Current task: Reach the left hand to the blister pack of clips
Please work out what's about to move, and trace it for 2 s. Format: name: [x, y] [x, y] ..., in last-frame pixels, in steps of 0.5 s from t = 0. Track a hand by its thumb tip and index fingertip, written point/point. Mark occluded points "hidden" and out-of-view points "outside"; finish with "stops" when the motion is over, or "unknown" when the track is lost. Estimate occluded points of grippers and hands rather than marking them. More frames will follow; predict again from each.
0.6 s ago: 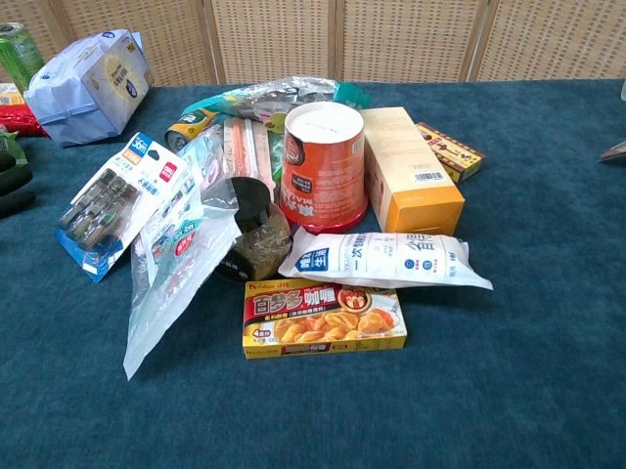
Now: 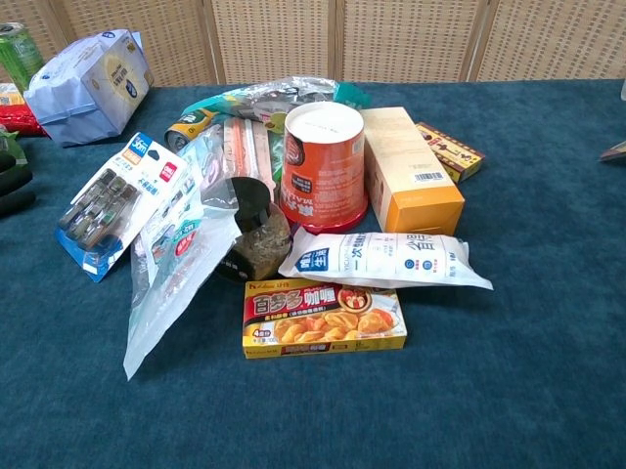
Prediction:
blue and white blister pack: [118, 204] [118, 204] [119, 206] [110, 209] [74, 197]
left five-fingered robot hand: outside [28, 193]/[37, 121] [107, 207]/[115, 142] [127, 207]/[127, 150] [119, 184]/[86, 131]

